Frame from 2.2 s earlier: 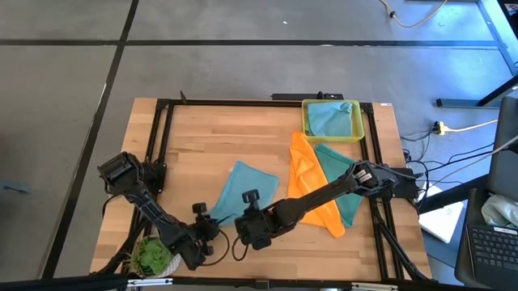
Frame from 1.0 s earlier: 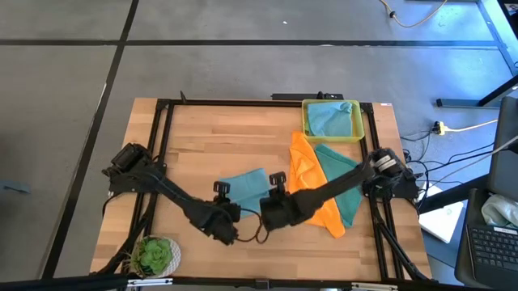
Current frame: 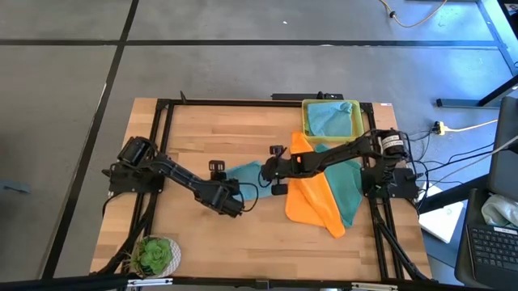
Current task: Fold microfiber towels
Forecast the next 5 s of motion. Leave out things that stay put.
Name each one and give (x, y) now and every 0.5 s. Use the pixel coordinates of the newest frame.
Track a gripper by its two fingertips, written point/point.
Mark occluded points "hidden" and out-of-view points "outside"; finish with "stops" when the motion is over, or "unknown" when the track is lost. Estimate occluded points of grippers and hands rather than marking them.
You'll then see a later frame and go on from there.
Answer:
light blue towel: (247, 182) (245, 180) (244, 179) (244, 179) (243, 180) (243, 180) (242, 180) (231, 190) (228, 206) (229, 211) (230, 211)
robot's left gripper: (222, 174)/(223, 178) (218, 175)/(218, 179) (220, 181)/(221, 185) (216, 192)/(217, 197) (208, 200)/(210, 205) (207, 209)/(209, 213) (208, 209)/(210, 214) (208, 209)/(210, 214) (208, 210)/(210, 215) (214, 211)/(216, 216) (214, 216)/(216, 221)
robot's right gripper: (266, 170)/(266, 169) (259, 164)/(259, 159) (259, 160)/(259, 152) (242, 192)/(242, 184) (223, 193)/(225, 186) (229, 191)/(231, 184) (226, 193)/(226, 192) (220, 205)/(220, 205) (222, 231)/(221, 229) (224, 243)/(220, 232) (241, 200)/(241, 189)

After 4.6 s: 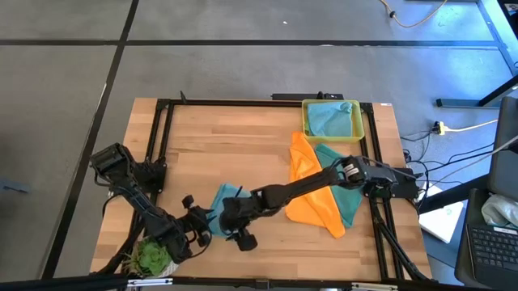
light blue towel: (229, 212) (231, 211) (231, 211) (231, 215) (229, 218) (250, 186) (277, 146) (301, 117) (307, 117) (319, 118) (327, 121)
robot's right gripper: (226, 241)/(222, 228) (242, 194)/(243, 184) (239, 200)/(240, 194) (239, 214)/(241, 207) (239, 213)/(239, 212) (269, 166)/(269, 166) (300, 127)/(301, 126) (314, 107)/(314, 107) (312, 115)/(312, 114) (336, 119)/(337, 118) (342, 123)/(345, 121)

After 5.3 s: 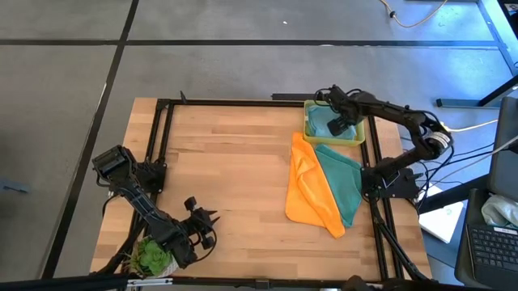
orange towel: (310, 190) (310, 190) (310, 190) (310, 190) (310, 190) (310, 190) (310, 190) (310, 190) (310, 190) (294, 191) (273, 194)
robot's left gripper: (217, 213)/(219, 218) (217, 213)/(219, 217) (218, 211)/(220, 216) (218, 211)/(220, 216) (218, 211)/(221, 216) (247, 213)/(248, 219) (274, 196)/(274, 201) (293, 200)/(292, 205) (290, 204)/(289, 209) (279, 204)/(279, 208) (233, 197)/(234, 202)
robot's right gripper: (346, 125)/(356, 119) (325, 121)/(335, 116) (341, 117)/(346, 115) (339, 118)/(343, 115) (332, 121)/(336, 118) (310, 178)/(311, 174) (310, 185)/(312, 180) (304, 182)/(306, 177) (304, 179)/(306, 174) (305, 180)/(307, 175) (298, 186)/(300, 181)

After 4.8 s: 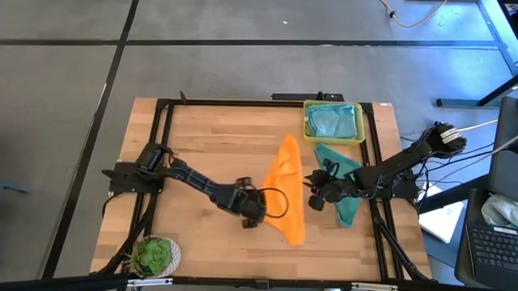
orange towel: (284, 192) (252, 196) (249, 196) (249, 196) (252, 193) (266, 193) (271, 194) (272, 195) (275, 200) (280, 217) (281, 221)
robot's left gripper: (252, 200)/(253, 205) (216, 198)/(218, 203) (217, 199)/(218, 203) (217, 199)/(219, 203) (218, 199)/(219, 203) (217, 200)/(218, 205) (215, 201)/(217, 205) (221, 207)/(222, 212) (224, 219)/(225, 224) (229, 237)/(229, 242) (252, 199)/(252, 204)
robot's right gripper: (303, 183)/(305, 178) (288, 187)/(289, 182) (261, 183)/(261, 175) (260, 178)/(260, 173) (281, 177)/(281, 177) (326, 182)/(326, 181) (324, 182)/(325, 179) (287, 227)/(286, 221) (281, 248)/(281, 242) (300, 273)/(300, 267) (303, 275)/(302, 269)

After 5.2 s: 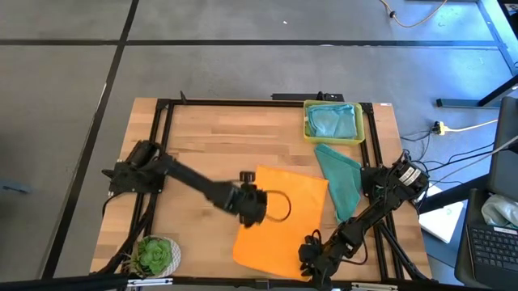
robot's left gripper: (258, 192)/(258, 197) (249, 225)/(247, 230) (241, 250)/(239, 256) (236, 262)/(232, 267) (236, 266)/(231, 269) (242, 258)/(238, 261) (239, 261)/(235, 264) (240, 260)/(236, 263) (243, 256)/(241, 258) stops
robot's right gripper: (303, 274)/(302, 269) (304, 261)/(303, 255) (313, 260)/(312, 254) (320, 279)/(319, 272) (314, 288)/(312, 282) (314, 284)/(310, 274) (312, 282)/(308, 272) (313, 275)/(310, 267) (311, 284)/(310, 280) (311, 288)/(310, 286) (310, 285)/(309, 285)

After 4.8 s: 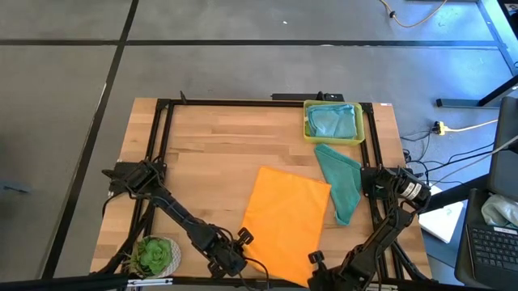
orange towel: (284, 225) (284, 225) (284, 225) (285, 226) (286, 222) (289, 213) (292, 204) (290, 201) (290, 200) (290, 200) (286, 203)
robot's left gripper: (242, 257)/(242, 257) (242, 257)/(242, 257) (242, 257)/(242, 257) (242, 257)/(242, 257) (244, 246)/(244, 246) (259, 209)/(259, 209) (265, 185)/(265, 185) (266, 176)/(266, 176) (267, 166)/(266, 170) (256, 198)/(255, 202) (248, 209)/(247, 213)
robot's right gripper: (311, 287)/(310, 286) (312, 289)/(310, 285) outside/(306, 279) outside/(308, 285) (314, 276)/(314, 276) (327, 232)/(327, 231) (330, 207)/(330, 206) (329, 192)/(329, 192) (329, 190)/(330, 187) (335, 202)/(339, 196) (313, 238)/(316, 230)

